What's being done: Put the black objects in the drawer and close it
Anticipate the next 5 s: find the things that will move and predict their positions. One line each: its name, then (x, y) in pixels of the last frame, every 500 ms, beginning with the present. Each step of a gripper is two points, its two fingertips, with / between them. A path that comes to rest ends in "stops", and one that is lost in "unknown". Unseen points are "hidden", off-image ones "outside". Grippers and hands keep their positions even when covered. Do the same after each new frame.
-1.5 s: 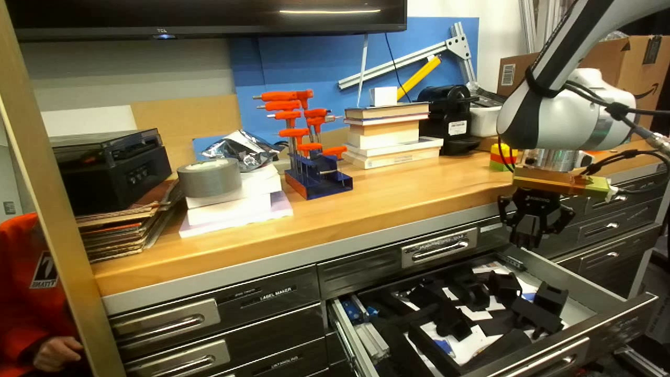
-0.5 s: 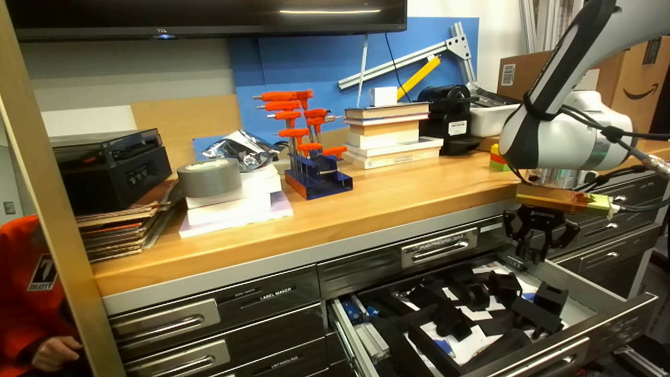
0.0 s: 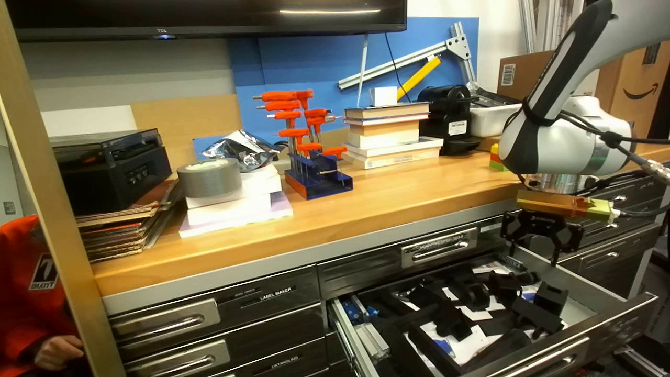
black metal drawer: (486, 319) (486, 319) (486, 319) (486, 319) (486, 319) (486, 319) (485, 319) (468, 317) (451, 315) (443, 312) (435, 310)
gripper: (552, 264)/(513, 256) (563, 270)/(516, 260) (592, 280)/(536, 263) (630, 307)/(568, 282) (635, 320)/(571, 297) (617, 337)/(552, 313) (588, 344)/(528, 317) (552, 339)/(502, 309) (521, 329)/(478, 298) (505, 320)/(466, 289) (492, 313)/(456, 283)

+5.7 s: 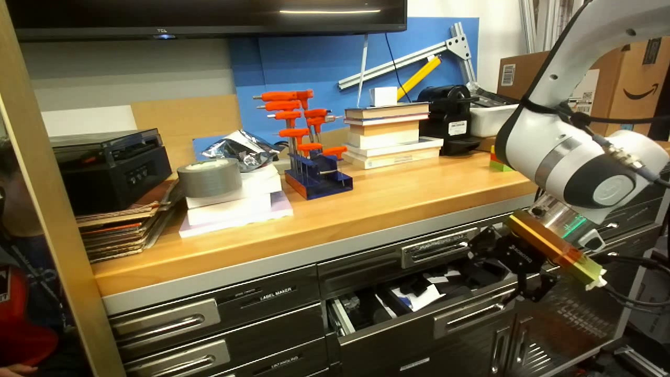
black metal drawer: (435, 310) (435, 310) (435, 310) (435, 309) (433, 306) (429, 299) stops
gripper: (502, 303)/(466, 271) (562, 308)/(517, 273) (601, 351)/(544, 316) (588, 371)/(530, 341) (551, 346)/(499, 323) (501, 324)/(457, 304) (482, 313)/(441, 293) (526, 322)/(477, 311) (567, 300)/(511, 297) (562, 233)/(508, 231) (663, 191)/(590, 192)

